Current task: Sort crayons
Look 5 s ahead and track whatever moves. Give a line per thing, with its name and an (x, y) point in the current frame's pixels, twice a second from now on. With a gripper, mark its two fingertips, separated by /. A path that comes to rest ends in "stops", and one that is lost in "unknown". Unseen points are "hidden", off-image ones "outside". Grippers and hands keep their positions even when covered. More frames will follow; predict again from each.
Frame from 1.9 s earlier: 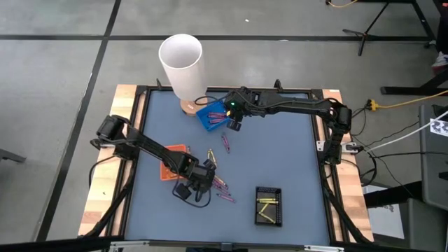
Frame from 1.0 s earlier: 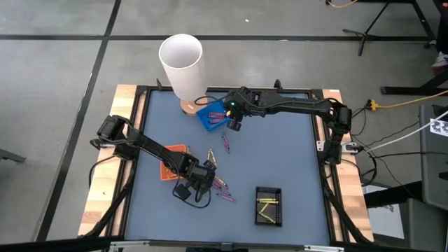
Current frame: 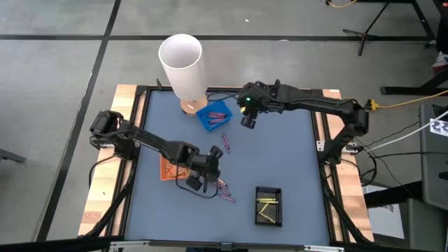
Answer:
purple crayon: (225, 143) (225, 143) (225, 143) (225, 143) (225, 143) (225, 143) (225, 143) (225, 143) (225, 145) (222, 147) (217, 150)
robot's left gripper: (217, 172)/(217, 172) (229, 140)/(229, 141) (224, 115)/(224, 116) (222, 108)/(222, 111) (222, 108)/(223, 114) (222, 125)/(222, 129) (210, 141)/(210, 146) (210, 146)/(209, 151) stops
robot's right gripper: (243, 109)/(246, 102) (259, 111)/(262, 104) (262, 113)/(265, 106) (261, 115)/(264, 108) (261, 115)/(264, 108) (253, 117)/(257, 112) (240, 128)/(244, 124) (229, 139)/(233, 134) (225, 143)/(229, 138) (226, 143)/(230, 139) (226, 146)/(230, 142)

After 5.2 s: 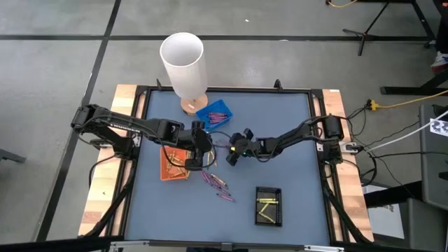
purple crayon: (226, 143) (226, 143) (225, 143) (220, 140) (217, 128) (216, 123) stops
robot's left gripper: (210, 146)/(210, 151) (210, 146)/(210, 151) (206, 149)/(206, 154) (200, 163)/(200, 168) (201, 168)/(201, 172) (206, 159)/(207, 164) (206, 156)/(208, 160) (209, 157)/(211, 160) (209, 157)/(211, 160) (209, 156)/(211, 160) (214, 156)/(216, 160)
robot's right gripper: (226, 148)/(230, 143) (227, 147)/(229, 144) (228, 145)/(228, 145) (216, 141)/(217, 141) (213, 121)/(214, 120) (215, 118)/(215, 117) stops

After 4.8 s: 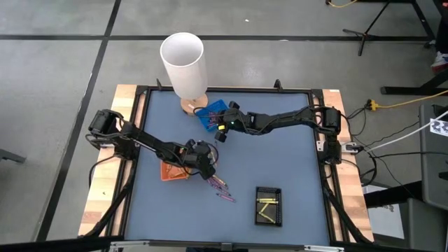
robot's left gripper: (210, 157)/(212, 160) (214, 156)/(216, 160) (210, 155)/(212, 159) (208, 156)/(210, 159) (207, 158)/(209, 161) (207, 158)/(208, 160) (208, 158)/(209, 158) (221, 152)/(221, 153) (229, 149)/(230, 150) (231, 149)/(231, 149) (233, 149)/(233, 149)
robot's right gripper: (214, 121)/(216, 116) (215, 120)/(217, 115) (223, 120)/(225, 115) (226, 118)/(228, 113) (226, 118)/(228, 113) (230, 120)/(232, 115) (240, 120)/(242, 115) (238, 144)/(238, 139) (237, 147)/(238, 143) (237, 151)/(238, 147) (234, 149)/(235, 146)

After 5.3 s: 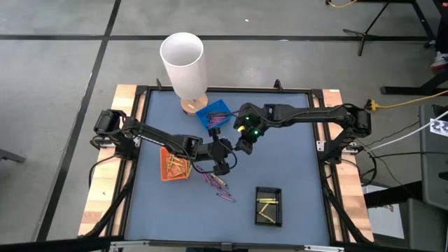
yellow crayon: (232, 149) (232, 149) (232, 149) (237, 150) (252, 160) (261, 173) (264, 186) (264, 195) (262, 199) (260, 202) (258, 202)
robot's left gripper: (233, 148)/(233, 148) (233, 148)/(233, 148) (233, 148)/(233, 148) (233, 149)/(234, 153) (232, 153)/(233, 160) (232, 156)/(233, 163) (232, 155)/(233, 163) (232, 155)/(233, 163) (230, 156)/(231, 163) (224, 155)/(227, 161) (221, 155)/(224, 160)
robot's right gripper: (235, 150)/(236, 146) (235, 149)/(236, 147) (235, 148)/(236, 147) (237, 149)/(237, 148) (252, 157)/(252, 156) (267, 178)/(267, 178) (266, 187)/(266, 186) (275, 202)/(275, 201) (274, 201)/(274, 199) (272, 201)/(272, 193) (264, 192)/(264, 184)

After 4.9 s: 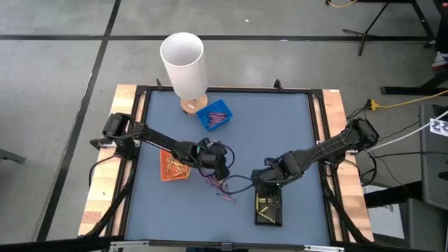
robot's left gripper: (221, 155)/(225, 160) (218, 155)/(221, 160) (215, 157)/(219, 162) (214, 159)/(216, 161) (214, 159)/(214, 160) (213, 158)/(213, 158) (206, 151)/(207, 151) (189, 154)/(189, 155) (172, 158)/(172, 158) (171, 158)/(173, 161) (174, 153)/(177, 157)
robot's right gripper: (265, 194)/(265, 185) (261, 193)/(261, 185) (259, 194)/(259, 185) (259, 194)/(259, 185) (259, 194)/(259, 185) (257, 189)/(257, 181) (254, 188)/(255, 180) (243, 176)/(244, 168) (237, 165)/(240, 157) (234, 149)/(238, 142) (225, 146)/(229, 140)

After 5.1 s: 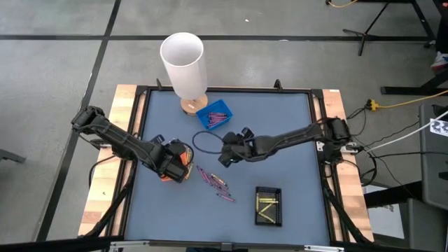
robot's right gripper: (225, 145)/(230, 140) (225, 145)/(230, 141) (224, 148)/(229, 144) (225, 149)/(228, 146) (226, 147)/(226, 147) (224, 142)/(225, 141) (211, 131)/(212, 131) (213, 119)/(213, 118) (213, 117)/(214, 116) stops

